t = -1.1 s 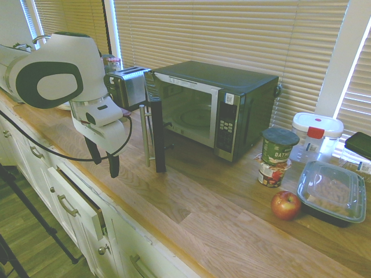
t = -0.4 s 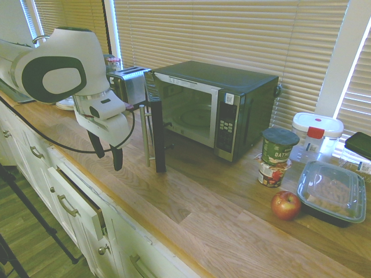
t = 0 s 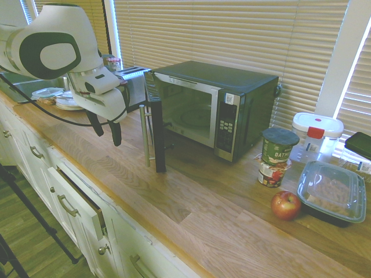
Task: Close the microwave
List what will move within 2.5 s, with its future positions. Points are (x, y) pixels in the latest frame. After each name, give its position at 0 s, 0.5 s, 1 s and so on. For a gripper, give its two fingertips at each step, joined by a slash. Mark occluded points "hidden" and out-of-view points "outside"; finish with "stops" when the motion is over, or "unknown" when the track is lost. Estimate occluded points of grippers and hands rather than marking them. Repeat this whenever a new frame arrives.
black microwave door with silver handle: (154, 119) (154, 119) (159, 118) (172, 115) (179, 112) (180, 111)
gripper: (119, 142)/(104, 133) (133, 122)/(118, 115) (153, 116)/(139, 109) (177, 115)/(163, 107) (190, 109)/(178, 101) (188, 111)/(176, 102)

